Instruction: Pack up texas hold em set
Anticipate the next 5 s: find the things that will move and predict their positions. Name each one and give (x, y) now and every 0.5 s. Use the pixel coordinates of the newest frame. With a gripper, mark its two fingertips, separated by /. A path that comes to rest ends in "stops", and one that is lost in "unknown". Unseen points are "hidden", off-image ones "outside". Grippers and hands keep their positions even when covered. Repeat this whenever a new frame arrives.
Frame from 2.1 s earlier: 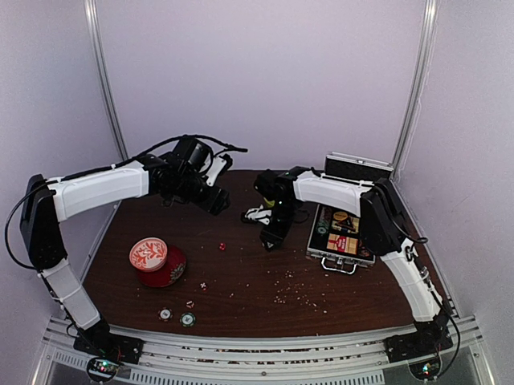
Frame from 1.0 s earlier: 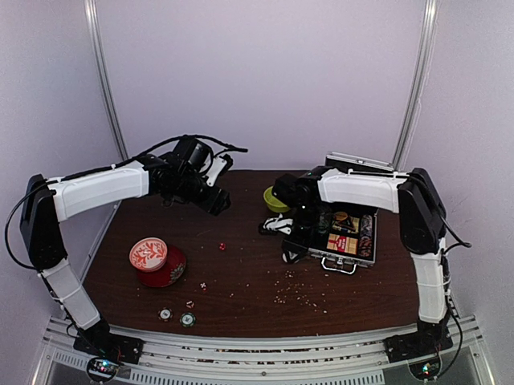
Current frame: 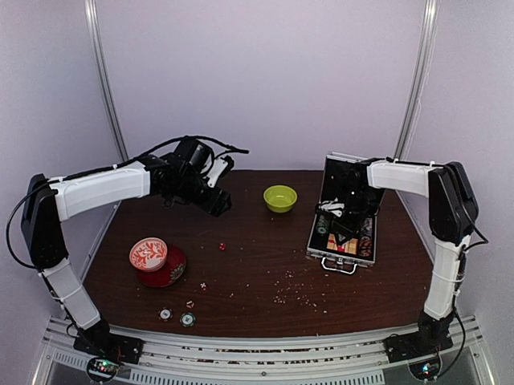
red die: (222, 246) (222, 246) (222, 246) (222, 246) (222, 246) hidden hidden (247, 264) hidden hidden hidden
robot's left gripper: (213, 197)/(230, 207) (214, 198)/(230, 207) (209, 201)/(225, 211) (204, 225)/(219, 236) (214, 238)/(226, 246) (220, 243)/(231, 250) (241, 252)/(250, 259) (247, 253)/(256, 260) (191, 189)/(206, 194) stops
robot's right gripper: (338, 243)/(345, 234) (340, 243)/(349, 232) (324, 216)/(337, 200) (321, 248)/(329, 230) (318, 255)/(322, 240) (318, 258)/(321, 244) (317, 263)/(319, 250) (315, 264)/(317, 251) (283, 256)/(284, 241) (254, 266)/(256, 253) (245, 268)/(245, 260)

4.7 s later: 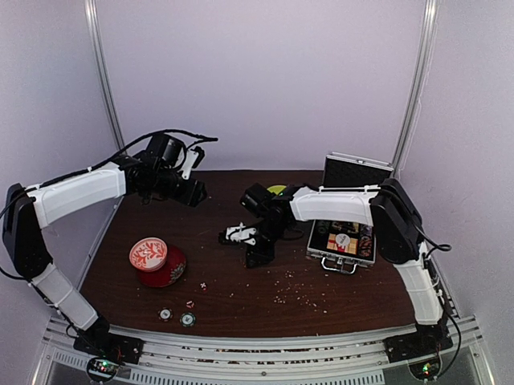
robot's left gripper: (190, 190)/(205, 196) (191, 190)/(206, 196) (192, 190)/(207, 196) (192, 190)/(207, 196) (192, 190)/(207, 196) (192, 191)/(208, 197) (193, 192)/(208, 198) (192, 195)/(208, 202) (185, 256)/(200, 265) (193, 279)/(206, 289) (201, 281)/(211, 289)
robot's right gripper: (249, 267)/(250, 255) (245, 269)/(246, 262) (249, 268)/(249, 264) (302, 234)/(303, 230) (334, 229)/(336, 226) (335, 228)/(337, 225) (333, 228)/(337, 224) (331, 225)/(336, 220) (329, 245)/(332, 238) stops

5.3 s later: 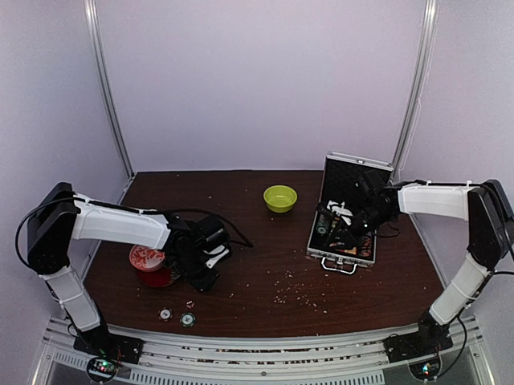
robot's left gripper: (204, 283)/(209, 288) (209, 285)/(212, 288) (273, 272)/(275, 275) (282, 277)/(284, 280) (278, 259)/(286, 269) (221, 199)/(232, 208) (219, 203)/(230, 212) stops
robot's right gripper: (326, 247)/(328, 241) (326, 249)/(328, 243) (333, 231)/(337, 226) (336, 229)/(340, 223) (333, 230)/(338, 222) (296, 262)/(296, 249) (286, 283)/(284, 270) (284, 283)/(283, 275) (283, 282)/(283, 277) (317, 237)/(317, 233) (337, 230)/(339, 227)

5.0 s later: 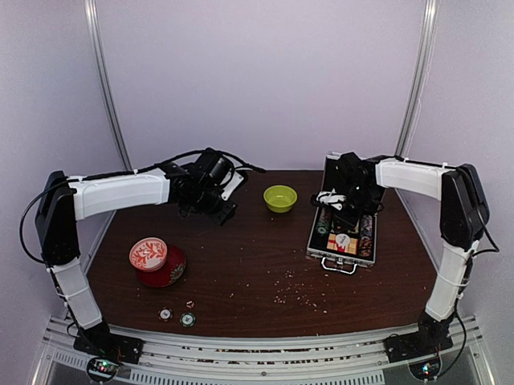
red die: (190, 304) (190, 304) (190, 304) (190, 304) (190, 304) hidden hidden hidden hidden (266, 281) (266, 281)
robot's left gripper: (222, 206)/(232, 215) (222, 207)/(232, 216) (222, 209)/(233, 218) (214, 241)/(224, 249) (186, 292)/(198, 302) (187, 302)/(195, 308) (198, 300)/(201, 302) (262, 281)/(265, 284) (260, 273)/(271, 283) (220, 195)/(234, 205) (200, 197)/(214, 207)
robot's right gripper: (337, 229)/(339, 226) (337, 230)/(339, 227) (335, 231)/(340, 225) (330, 234)/(333, 228) (326, 247)/(328, 240) (325, 247)/(328, 240) (325, 249)/(327, 243) (327, 245)/(330, 239) (326, 241)/(329, 233) (297, 252)/(298, 239) (271, 282)/(270, 270)

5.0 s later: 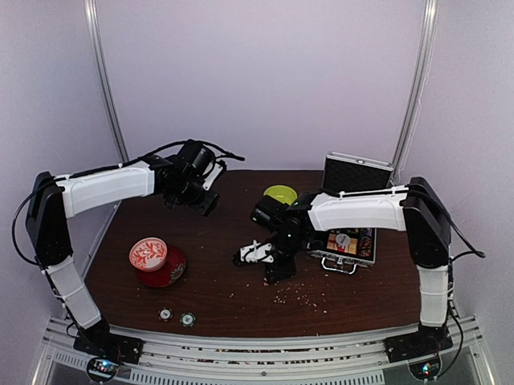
red die: (266, 281) hidden hidden hidden hidden hidden hidden hidden (346, 233) hidden hidden
robot's left gripper: (200, 197)/(214, 206) (202, 197)/(215, 207) (203, 198)/(216, 207) (203, 198)/(217, 207) (205, 200)/(218, 209) (206, 202)/(219, 211) (206, 203)/(219, 212) (207, 204)/(220, 213) (207, 204)/(220, 214) (196, 255)/(209, 266) (180, 296)/(194, 310)
robot's right gripper: (270, 282)/(269, 270) (267, 287)/(267, 277) (265, 284)/(265, 278) (276, 277)/(276, 272) (332, 225)/(334, 221) (342, 225)/(345, 222) (344, 231)/(346, 228) (342, 231)/(346, 227) (337, 228)/(341, 224) (326, 236)/(329, 229) (320, 245)/(323, 238)

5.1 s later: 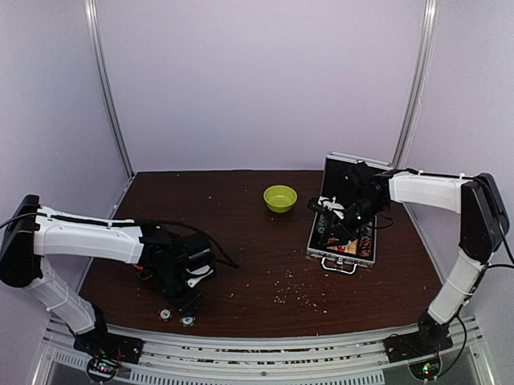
green poker chip stack: (187, 319) hidden hidden hidden hidden (261, 287) (261, 287) (261, 287) (261, 287) (261, 287) hidden
robot's left gripper: (180, 300)/(194, 315) (181, 312)/(195, 327) (183, 315)/(195, 327) (205, 308)/(214, 317) (258, 282)/(265, 292) (256, 240)/(270, 260) (209, 187)/(228, 198) (196, 180)/(215, 189) stops
robot's right gripper: (320, 246)/(323, 238) (320, 246)/(322, 238) (320, 247)/(322, 239) (320, 247)/(322, 239) (321, 245)/(323, 237) (318, 224)/(322, 211) (296, 204)/(300, 179) (263, 275)/(260, 260) (265, 293)/(261, 276) stops

